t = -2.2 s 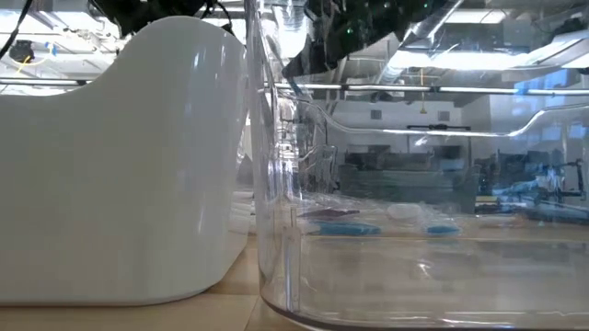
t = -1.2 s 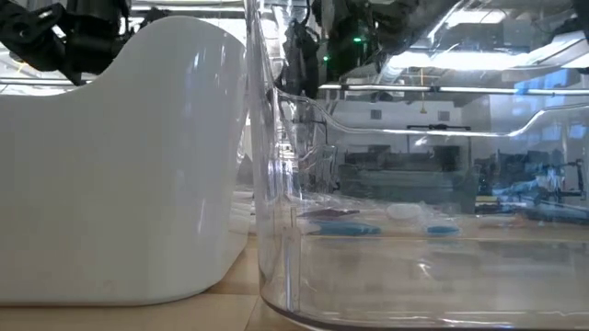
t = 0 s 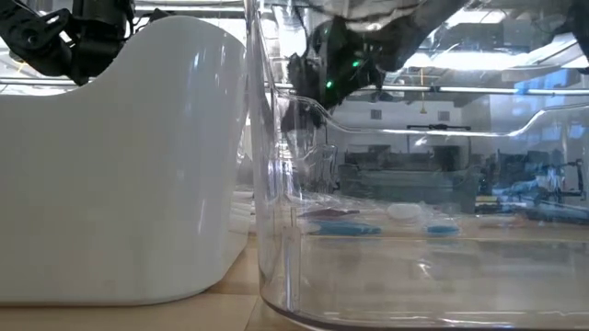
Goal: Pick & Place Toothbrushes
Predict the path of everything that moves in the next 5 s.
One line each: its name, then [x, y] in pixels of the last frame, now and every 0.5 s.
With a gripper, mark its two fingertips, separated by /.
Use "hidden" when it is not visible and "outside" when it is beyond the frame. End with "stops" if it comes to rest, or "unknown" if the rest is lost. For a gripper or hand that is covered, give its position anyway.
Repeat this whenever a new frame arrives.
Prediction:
robot's left gripper: [231, 77]/[232, 73] [231, 77]/[232, 73] [231, 77]/[232, 73] [231, 78]/[232, 74] [232, 63]/[233, 58] outside outside outside stops
robot's right gripper: [265, 131]/[265, 132] [274, 158]/[275, 159] [275, 163]/[277, 163] [264, 142]/[271, 143] [263, 71]/[268, 79] outside/[280, 13] [298, 31]/[294, 40] [325, 75]/[320, 81] [317, 67]/[313, 74] [299, 48]/[297, 56] outside/[274, 8]

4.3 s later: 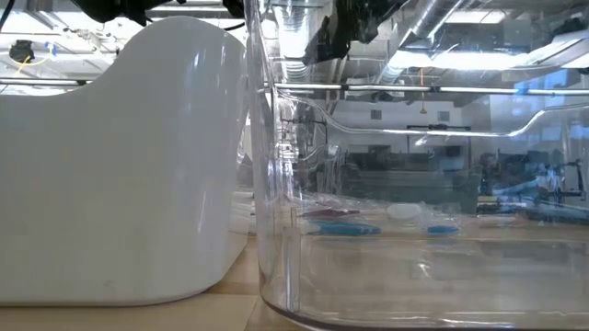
robot's left gripper: outside outside outside outside outside [261, 55]/[261, 46] [193, 124]/[196, 117] [170, 190]/[174, 188] [174, 192]/[179, 191] [173, 193]/[178, 193] [159, 204]/[164, 204]
robot's right gripper: [305, 54]/[302, 62] [273, 2]/[274, 16] outside outside outside outside outside stops

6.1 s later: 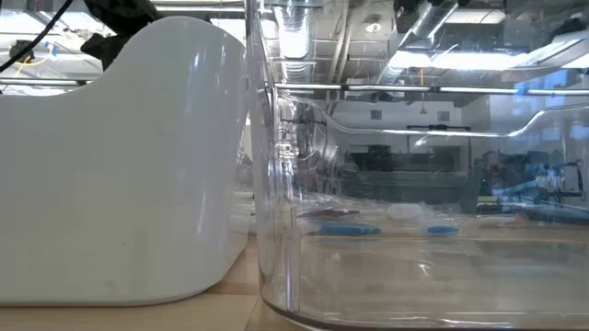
green and white wrapped toothbrush: hidden hidden hidden [245, 24] [303, 9] [394, 21] [439, 90] [443, 136] [446, 162] [453, 210] [456, 231]
robot's left gripper: [150, 214]/[155, 215] [155, 209]/[156, 209] [180, 160]/[181, 160] [267, 20]/[267, 18] outside [411, 18]/[411, 15] [429, 109]/[430, 107] [434, 154]/[435, 153] [432, 177]/[433, 176] [437, 177]/[445, 176] [449, 117]/[464, 109]
robot's right gripper: outside outside outside outside [404, 3]/[401, 10] [419, 38]/[417, 44] [418, 43]/[416, 49] [428, 27]/[424, 34] [431, 17]/[427, 25] stops

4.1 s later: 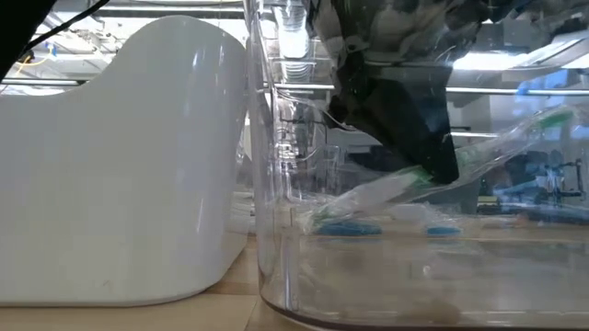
green and white wrapped toothbrush: [447, 167] [455, 220] [456, 231] stops
robot's left gripper: [433, 176]/[434, 176] [438, 177]/[448, 175] [454, 77]/[470, 65] outside outside outside outside [246, 15]/[248, 10] outside outside [270, 19]/[272, 17]
robot's right gripper: [430, 16]/[426, 24] [430, 17]/[426, 24] [430, 16]/[426, 24] outside outside outside outside [317, 34]/[319, 36] [314, 18]/[316, 21] [308, 47]/[309, 49] [306, 68]/[308, 69]

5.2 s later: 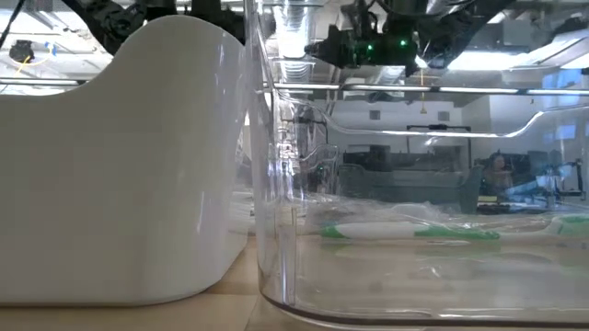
robot's left gripper: [270, 29]/[270, 24] [266, 20]/[266, 15] [264, 14]/[264, 11] [266, 6]/[265, 3] [267, 8]/[266, 4] [271, 15]/[270, 10] outside outside [242, 23]/[236, 15] [208, 48]/[202, 40] [230, 39]/[224, 33]
robot's right gripper: [305, 50]/[308, 51] [299, 27]/[301, 27] [297, 39]/[299, 39] [297, 40]/[299, 40] [292, 39]/[294, 38] [284, 38]/[285, 38] [287, 11]/[285, 11] outside [297, 31]/[293, 33] [337, 95]/[334, 98] [367, 94]/[362, 99]

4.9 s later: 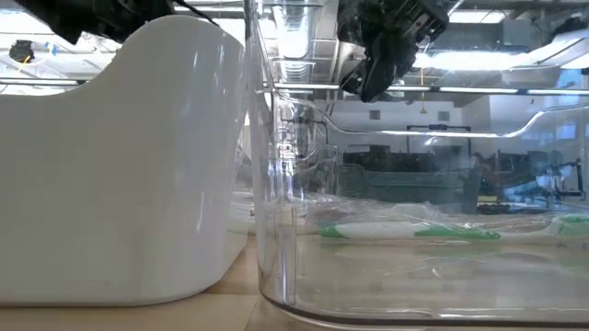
blue and white wrapped toothbrush: [379, 227] [379, 227] [379, 227] [379, 227] [379, 227] [379, 227] [379, 227] [379, 227] [379, 227] [381, 223] [385, 213]
robot's left gripper: [227, 48]/[221, 42] [225, 53]/[221, 49] [215, 60]/[210, 55] [215, 57]/[210, 52] [214, 62]/[209, 57] [214, 62]/[209, 58] [213, 64]/[209, 59] [213, 65]/[209, 60] [214, 66]/[210, 62] [217, 74]/[213, 70] [217, 74]/[213, 70]
robot's right gripper: [366, 96]/[361, 101] [356, 85]/[350, 90] [366, 131]/[359, 135] [375, 160]/[361, 166] [395, 211]/[376, 214] [386, 199]/[371, 199] [384, 203]/[370, 201] [385, 223]/[372, 219] [386, 225]/[375, 222] [390, 222]/[374, 217] [385, 217]/[373, 213]

